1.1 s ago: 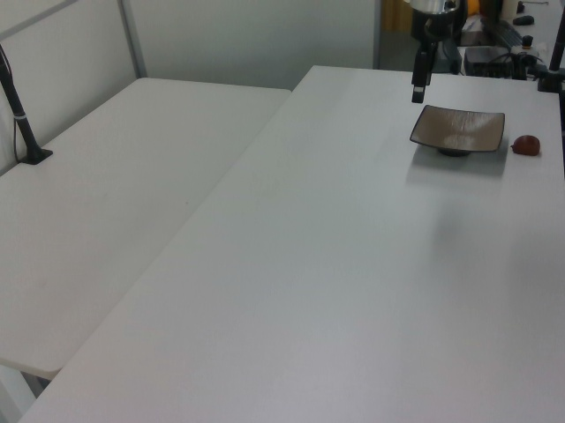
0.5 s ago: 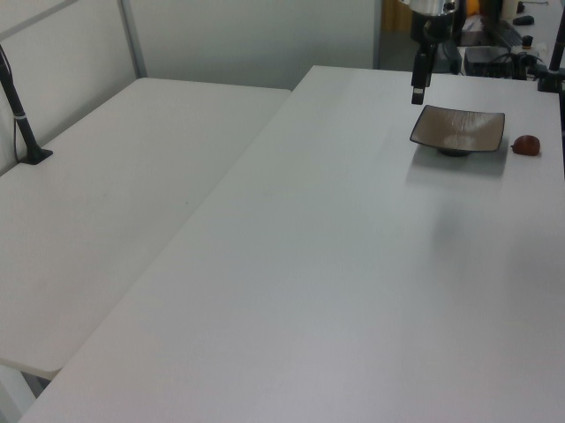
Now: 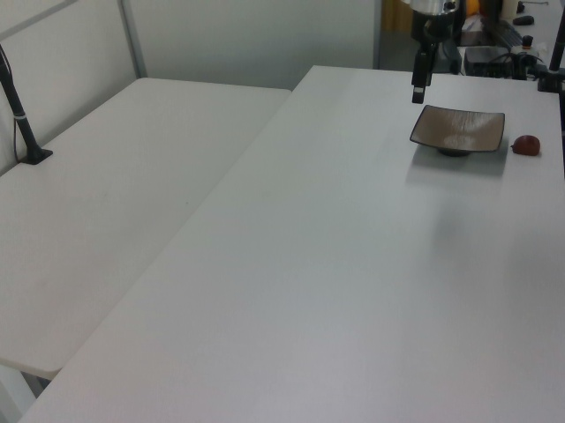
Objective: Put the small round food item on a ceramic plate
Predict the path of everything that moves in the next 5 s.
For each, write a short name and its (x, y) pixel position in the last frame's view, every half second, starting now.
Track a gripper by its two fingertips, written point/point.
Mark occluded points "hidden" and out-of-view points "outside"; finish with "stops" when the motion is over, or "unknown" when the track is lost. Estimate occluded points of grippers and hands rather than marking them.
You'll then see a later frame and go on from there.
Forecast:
small round reddish-brown food item: (526, 145) (526, 145) (526, 145) (526, 145) (526, 145) (526, 145) (526, 145) (526, 145) (528, 143) (533, 131) (509, 101)
gripper: (423, 86)/(416, 102) (430, 78)/(421, 94) (456, 70)/(450, 88) (488, 94)/(487, 113) (513, 101)/(511, 119) (528, 117)/(527, 134) (527, 129)/(527, 146) (525, 136)/(525, 151) (527, 146)/(527, 150) (534, 132)/(535, 136) (508, 101)/(507, 104)

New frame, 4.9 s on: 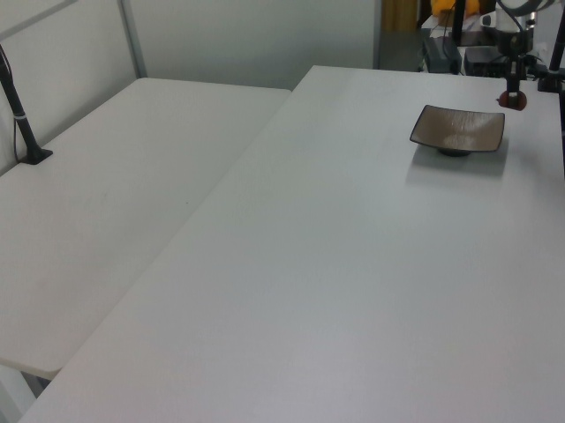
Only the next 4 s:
small round reddish-brown food item: (513, 100) (479, 109) (459, 132) (452, 137) stops
gripper: (513, 103)/(512, 106) (476, 111)/(475, 114) (458, 131)/(454, 135) (461, 120)/(451, 132) (460, 93)/(449, 103) (445, 74)/(432, 83) (431, 79)/(419, 95) (425, 74)/(414, 90) (421, 73)/(409, 89)

